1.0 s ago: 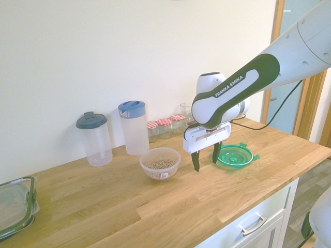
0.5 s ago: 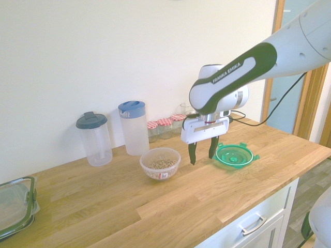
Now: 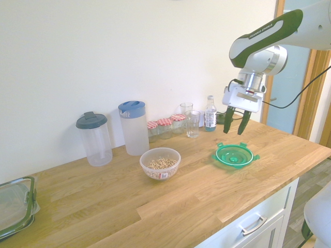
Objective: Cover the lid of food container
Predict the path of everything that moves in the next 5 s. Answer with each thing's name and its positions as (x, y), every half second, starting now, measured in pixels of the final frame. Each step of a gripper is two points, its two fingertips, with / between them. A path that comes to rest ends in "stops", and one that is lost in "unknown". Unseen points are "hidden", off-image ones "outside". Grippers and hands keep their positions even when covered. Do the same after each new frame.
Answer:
green plastic lid: (234, 156) (234, 156) (234, 156) (233, 156) (232, 156) (231, 157) (230, 150) (227, 130) (224, 119) (208, 115) (191, 119)
robot gripper: (226, 133)/(239, 135) (245, 134)/(256, 139) (241, 145)/(250, 150) (233, 148)/(243, 154) (233, 151)/(242, 155) (235, 157)/(239, 157) (235, 150)/(238, 150) (232, 127)/(235, 126) (227, 114)/(230, 112) (210, 107)/(213, 104) (190, 110)/(192, 107)

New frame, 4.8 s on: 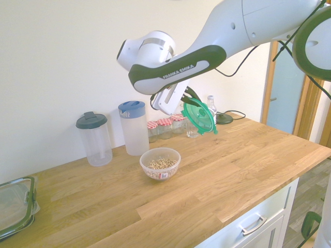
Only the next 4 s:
green plastic lid: (199, 116) (179, 123) (173, 131) (167, 138) (164, 144) (162, 148) (160, 153) (158, 158) (158, 159)
robot gripper: (200, 106)/(202, 103) (176, 116)/(178, 113) (168, 125)/(170, 121) (161, 134)/(163, 130) (156, 141)/(158, 137) (154, 146)/(156, 140) (151, 154)/(152, 139) (143, 166)/(145, 142) (141, 145)/(149, 120)

